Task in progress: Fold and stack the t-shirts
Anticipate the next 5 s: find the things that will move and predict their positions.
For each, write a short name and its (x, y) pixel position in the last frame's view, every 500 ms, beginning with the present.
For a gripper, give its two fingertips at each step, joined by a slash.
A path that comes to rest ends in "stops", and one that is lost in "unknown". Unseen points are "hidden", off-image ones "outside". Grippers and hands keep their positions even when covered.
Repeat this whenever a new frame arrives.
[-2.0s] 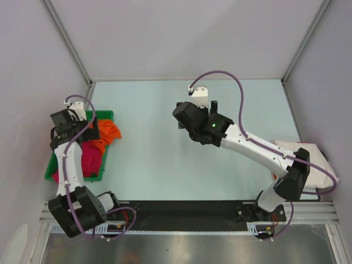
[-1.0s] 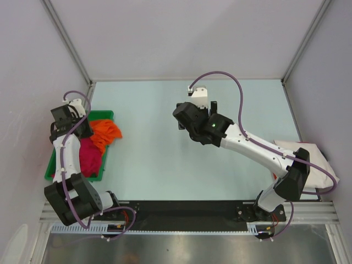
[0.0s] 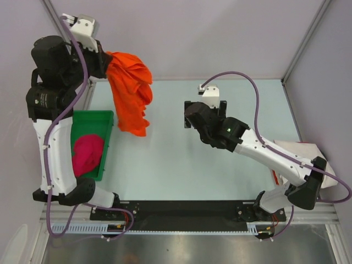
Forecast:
orange t-shirt: (130, 91) (161, 114) (164, 132) (168, 130) (168, 130) (168, 130) (168, 130) (168, 130) (183, 117) (189, 136) (189, 138)
robot's left gripper: (111, 56)/(111, 56) (152, 79)/(152, 79) (167, 103)/(173, 108) (127, 94)/(144, 100) (121, 112)/(138, 116) (120, 117)/(136, 121) (119, 118)/(136, 122) (119, 119)/(136, 123) (121, 118)/(138, 122) (135, 127)/(149, 131) (155, 143)/(164, 150)
robot's right gripper: (192, 115)/(214, 115) (205, 115)/(228, 116) (208, 117)/(232, 118) (202, 119)/(224, 119) (200, 124)/(211, 123) (186, 140)/(196, 139) (189, 134)/(193, 134) (193, 133)/(193, 133) (212, 63)/(212, 63) (211, 77)/(211, 77) (209, 88)/(209, 88)

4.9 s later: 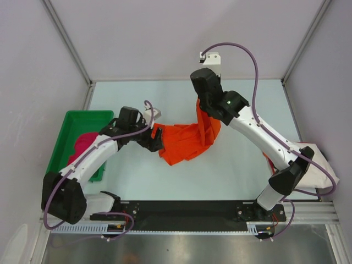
orange t-shirt: (189, 137) (189, 139) (190, 140) (190, 140) (190, 140) (190, 140) (188, 138) (175, 120) (174, 107) (174, 102) (171, 109)
robot's left gripper: (152, 139)/(163, 147) (157, 148)/(166, 154) (164, 143)/(172, 146) (165, 143)/(172, 145) (165, 143)/(166, 144) (167, 145)/(168, 146) (160, 140)/(160, 140) (119, 95)/(119, 95) (76, 72)/(76, 72) (74, 81)/(74, 81) (65, 73)/(65, 73)
robot's right gripper: (209, 85)/(209, 85) (208, 92)/(208, 92) (208, 95)/(208, 95) (209, 99)/(209, 99) (208, 100)/(208, 100) (207, 102)/(207, 102) (207, 102)/(207, 102) (225, 93)/(225, 93) (268, 67)/(268, 67) (272, 63)/(272, 63) (288, 49)/(288, 49)

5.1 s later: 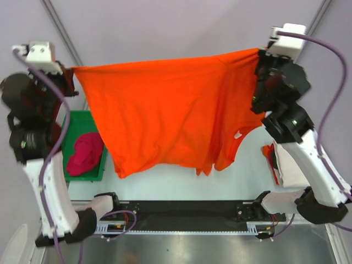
orange t-shirt: (171, 111) (168, 73) (166, 92) (164, 132) (175, 144) (179, 143) (179, 142) (179, 134) stops
robot's left gripper: (72, 68)/(72, 68) (71, 38)/(71, 38) (76, 80)/(76, 80) (58, 85)/(58, 85) (100, 108)/(100, 108) (110, 109)/(110, 109) (115, 101)/(115, 101) (118, 92)/(118, 92) (110, 90)/(126, 90) (105, 98)/(124, 100) (109, 122)/(127, 123)
robot's right gripper: (276, 48)/(276, 48) (257, 34)/(257, 34) (250, 73)/(250, 73) (275, 70)/(275, 70) (251, 82)/(251, 82) (232, 97)/(232, 97) (223, 92)/(223, 92) (224, 87)/(224, 87) (217, 86)/(233, 88) (201, 93)/(220, 95) (193, 132)/(212, 131)

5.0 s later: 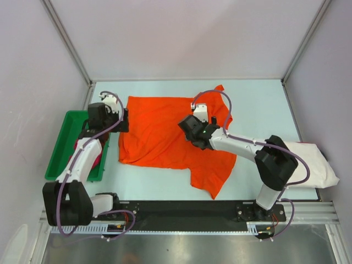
robot's left gripper: (110, 122)/(127, 123) (109, 133)/(127, 134) (116, 127)/(133, 129) (116, 126)/(133, 128) (116, 126)/(133, 128) (116, 126)/(133, 128) (121, 108)/(140, 106) (123, 146)/(141, 139) (132, 153)/(150, 148) (136, 157)/(153, 152) (136, 154)/(154, 150)
robot's right gripper: (194, 132)/(212, 131) (184, 123)/(205, 122) (200, 121)/(222, 121) (213, 111)/(235, 113) (213, 112)/(234, 113) (223, 109)/(246, 111) (220, 113)/(242, 113) (218, 118)/(239, 119) (228, 147)/(231, 147) (227, 164)/(236, 167) (226, 157)/(233, 160)

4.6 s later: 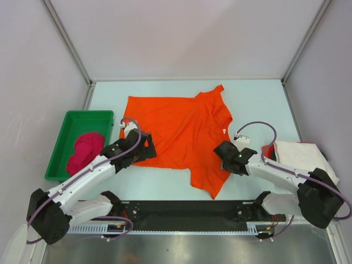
orange t-shirt: (179, 136) (179, 136) (179, 136) (180, 136) (186, 136) (192, 136) stops
robot's left gripper: (136, 156)/(153, 152) (139, 148)/(157, 145) (144, 149)/(161, 146) (143, 155)/(158, 152) (145, 155)/(160, 153) (158, 154)/(173, 154) (156, 147)/(173, 146) (151, 157)/(158, 157) (143, 159)/(148, 158) (131, 161)/(136, 160) (130, 160)/(134, 159)
robot's right gripper: (227, 166)/(236, 168) (219, 144)/(226, 146) (218, 144)/(224, 146) (221, 142)/(227, 144) (227, 142)/(232, 144) (244, 146)/(250, 149) (232, 128)/(242, 131) (218, 137)/(219, 137) (218, 143)/(218, 143) (220, 146)/(220, 146) (219, 147)/(219, 147)

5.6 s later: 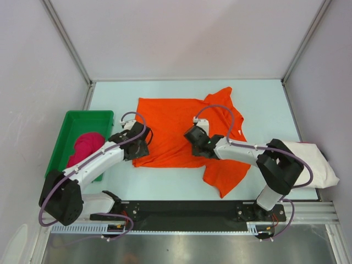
robot's left gripper: (133, 156)/(144, 153) (136, 159)/(145, 157) (139, 162)/(144, 161) (136, 166)/(141, 164) (138, 167)/(138, 167) (130, 166)/(130, 166) (124, 165)/(124, 165) (120, 166)/(120, 166) (129, 155)/(137, 152) (144, 159)/(145, 159) (146, 159)/(147, 159)
robot's right gripper: (196, 150)/(198, 150) (183, 157)/(187, 157) (185, 157)/(185, 156) (185, 156)/(185, 156) (185, 156)/(185, 156) (185, 156)/(185, 156) (186, 156)/(186, 156) (188, 153)/(188, 153) (181, 156)/(190, 156) (175, 163)/(181, 161) (178, 164)/(183, 163)

